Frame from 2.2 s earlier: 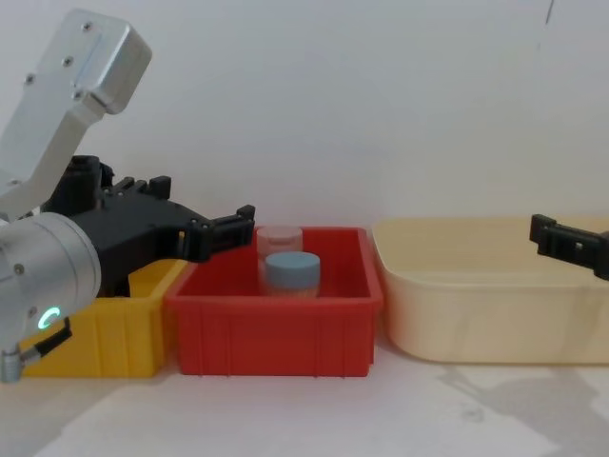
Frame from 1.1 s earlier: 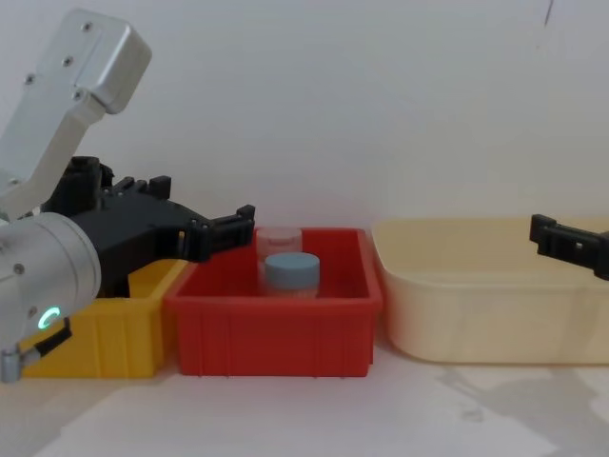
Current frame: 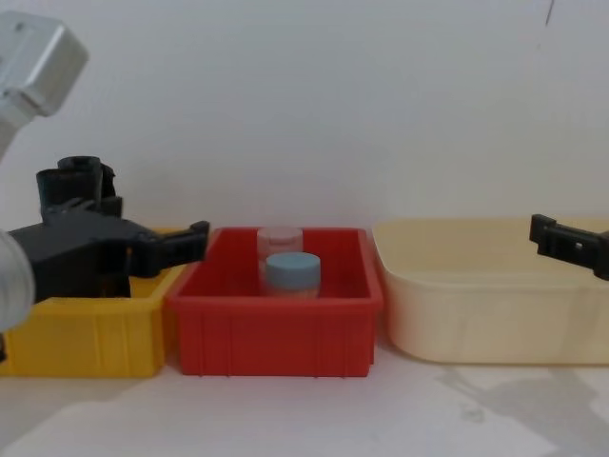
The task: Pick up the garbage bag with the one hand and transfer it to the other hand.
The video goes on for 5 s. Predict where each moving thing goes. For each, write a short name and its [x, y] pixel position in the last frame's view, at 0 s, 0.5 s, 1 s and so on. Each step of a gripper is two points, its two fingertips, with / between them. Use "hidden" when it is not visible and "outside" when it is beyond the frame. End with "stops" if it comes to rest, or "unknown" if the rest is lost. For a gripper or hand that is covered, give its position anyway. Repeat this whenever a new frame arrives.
black garbage bag roll: [77, 259] [77, 259] [77, 259] [75, 259] [72, 258] [71, 249] [87, 179] [138, 123] [205, 100] [268, 83] [316, 89]
left gripper: [202, 241]/[114, 211] [154, 237]/[68, 212] [107, 233]/[23, 212] [96, 224]/[25, 202] [94, 214]/[40, 189] [92, 198]/[51, 173] [101, 118]/[69, 99] [148, 52]/[119, 40] [215, 23]/[186, 18] [281, 0]/[252, 0] [339, 0]/[308, 0]
right gripper: [537, 229]/[605, 244] [537, 229]/[605, 244] [537, 229]/[605, 244] [537, 229]/[605, 244] [537, 229]/[605, 244] [537, 229]/[605, 244] [535, 228]/[604, 242] [511, 206]/[580, 215] [474, 173]/[541, 172] [437, 145]/[503, 138] [400, 145]/[464, 139]

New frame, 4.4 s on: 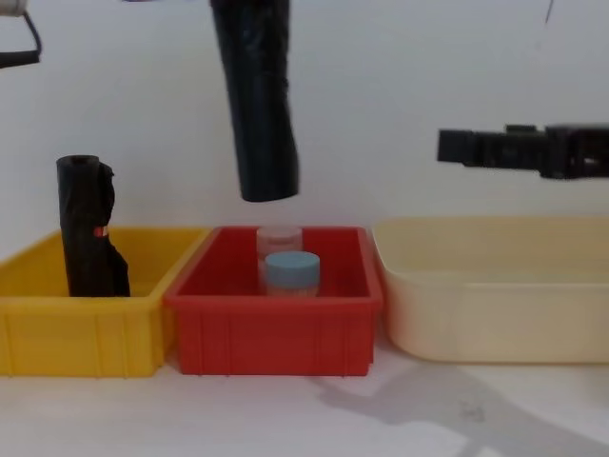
black garbage bag roll: [258, 82] [307, 88] [355, 94] [388, 103] [396, 114] [393, 114] [387, 113] [385, 111] [403, 89] [434, 69] [454, 77]
left gripper: [269, 0]/[241, 0] [327, 0]/[297, 0] [385, 0]/[353, 0] [422, 0]/[390, 0] [428, 0]/[397, 0] [428, 0]/[397, 0] [429, 0]/[396, 0] [435, 0]/[381, 3] [424, 0]/[348, 10] [358, 3]/[288, 17] [267, 21]/[202, 34]
right gripper: [444, 146]/[511, 138] [408, 145]/[472, 139] [371, 144]/[433, 140] [346, 145]/[405, 143] [338, 149]/[396, 147] [334, 151]/[382, 147] [337, 153]/[366, 149] [338, 150]/[360, 147] [355, 125]/[378, 128] [388, 101]/[410, 108] [409, 108]/[430, 114]

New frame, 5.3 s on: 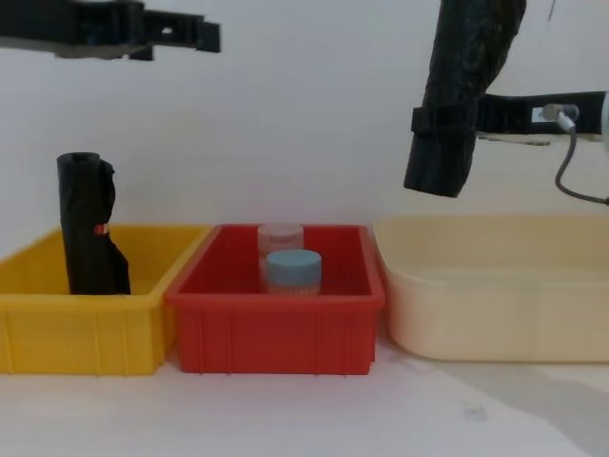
black garbage bag roll: [461, 89] [466, 250] [489, 291] stops
left gripper: [213, 37]/[147, 49] [142, 85]/[72, 91] [113, 104]/[40, 109] [105, 110]/[31, 114] stops
right gripper: [417, 121]/[438, 125] [420, 121]/[482, 132] [443, 96]/[508, 109] [428, 84]/[491, 91] [347, 143]/[412, 147] [293, 172]/[359, 172] [271, 202]/[334, 197] [271, 233]/[329, 221] [270, 264]/[323, 245] [269, 274]/[308, 259] [268, 269]/[295, 258]

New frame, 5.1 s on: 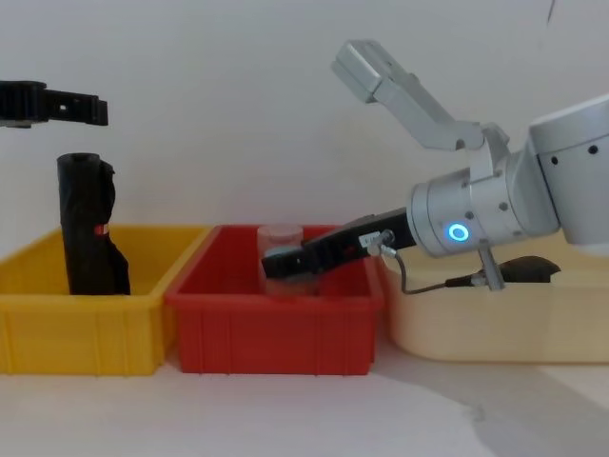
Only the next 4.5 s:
toothpick jar with blue lid: [290, 294] [281, 233] [321, 125] [389, 131] [418, 215] [418, 263] stops
right gripper: [267, 268]/[292, 257] [260, 198]/[285, 193] [306, 82]/[325, 77] [377, 88]/[395, 84] [430, 113]/[469, 114] [434, 105]/[494, 105] [394, 86]/[457, 77] [344, 85]/[408, 68] [323, 89]/[389, 69] [316, 89]/[383, 69]

